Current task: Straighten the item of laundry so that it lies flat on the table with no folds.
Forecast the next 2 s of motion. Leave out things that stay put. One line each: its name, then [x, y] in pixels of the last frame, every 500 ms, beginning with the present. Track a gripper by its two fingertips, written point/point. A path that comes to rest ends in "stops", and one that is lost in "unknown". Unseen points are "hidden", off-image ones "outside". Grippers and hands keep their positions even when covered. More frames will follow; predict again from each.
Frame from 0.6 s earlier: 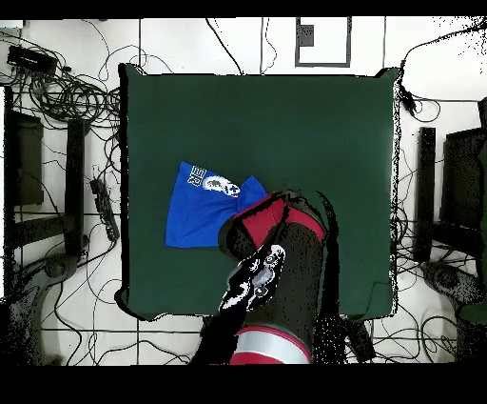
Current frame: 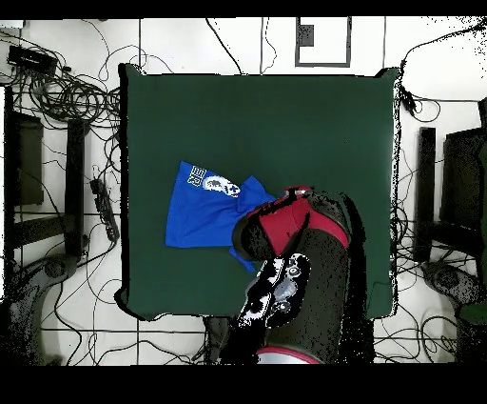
gripper: [319, 191]/[320, 207] [322, 189]/[323, 205] [313, 189]/[315, 205] [304, 191]/[306, 207] [294, 190]/[296, 205]

